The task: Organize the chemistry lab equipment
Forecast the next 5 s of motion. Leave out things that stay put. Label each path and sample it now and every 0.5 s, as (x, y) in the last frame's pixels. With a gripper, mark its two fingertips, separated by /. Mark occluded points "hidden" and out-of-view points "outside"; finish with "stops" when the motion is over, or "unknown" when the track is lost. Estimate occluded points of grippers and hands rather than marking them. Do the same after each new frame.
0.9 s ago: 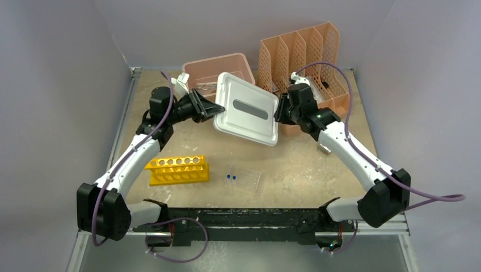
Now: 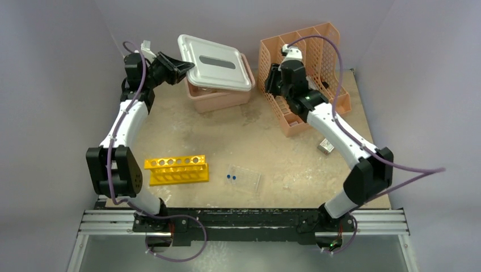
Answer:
white plastic lid: (215, 63) (212, 66) (211, 72) (210, 73) (210, 73) (211, 73) (214, 73) (218, 75) (218, 75) (215, 78) (211, 82)
robot's left gripper: (192, 67)/(193, 64) (191, 72)/(191, 69) (187, 89)/(188, 85) (186, 92)/(188, 87) (186, 92)/(189, 87) (186, 93)/(189, 87) (188, 94)/(193, 86) (189, 93)/(194, 85) (189, 91)/(194, 85) (182, 94)/(188, 88) (160, 87)/(171, 77)
robot's right gripper: (266, 82)/(274, 82) (248, 79)/(258, 79) (245, 82)/(258, 80) (243, 80)/(257, 78) (241, 74)/(254, 73) (244, 72)/(256, 72) (251, 74)/(258, 74) (254, 80)/(259, 80) (253, 81)/(258, 81) (249, 87)/(252, 87) (254, 77)/(267, 77)

